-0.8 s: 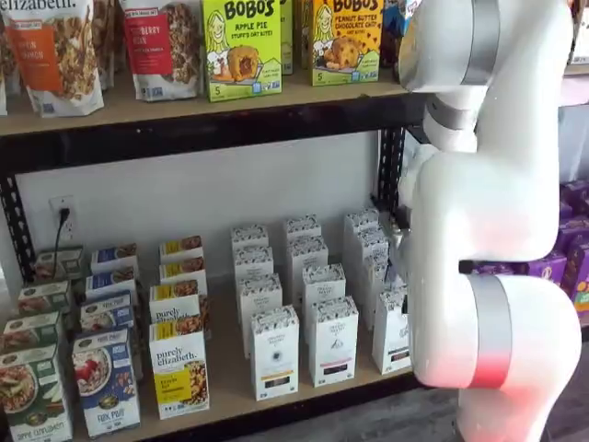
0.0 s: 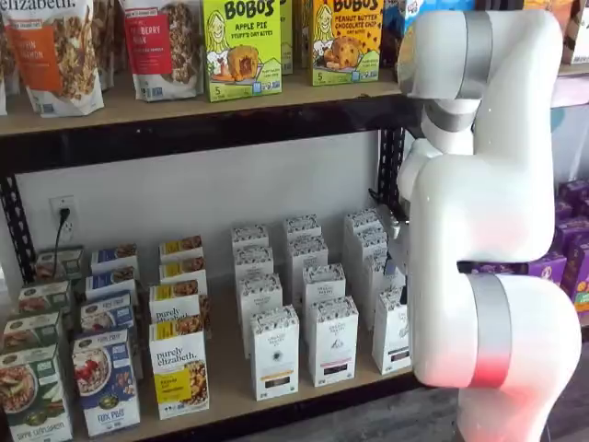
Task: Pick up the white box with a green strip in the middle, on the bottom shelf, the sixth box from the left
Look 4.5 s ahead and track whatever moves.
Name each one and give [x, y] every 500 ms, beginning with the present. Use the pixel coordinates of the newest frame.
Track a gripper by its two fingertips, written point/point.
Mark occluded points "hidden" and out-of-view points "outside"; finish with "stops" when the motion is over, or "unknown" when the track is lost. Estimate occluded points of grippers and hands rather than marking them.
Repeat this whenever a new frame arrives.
white box with green strip: [396, 331] [396, 331] [396, 331] [396, 331] [396, 331] [396, 331] [396, 331] [398, 336] [399, 343] [400, 349]
robot gripper: [404, 304]/[435, 298] [403, 305]/[434, 299] [401, 311]/[433, 306] [401, 318]/[431, 312] [401, 325]/[430, 319] [400, 329]/[429, 322] [398, 329]/[427, 322] [398, 331]/[427, 325] [400, 337]/[430, 331] [402, 342]/[432, 335]

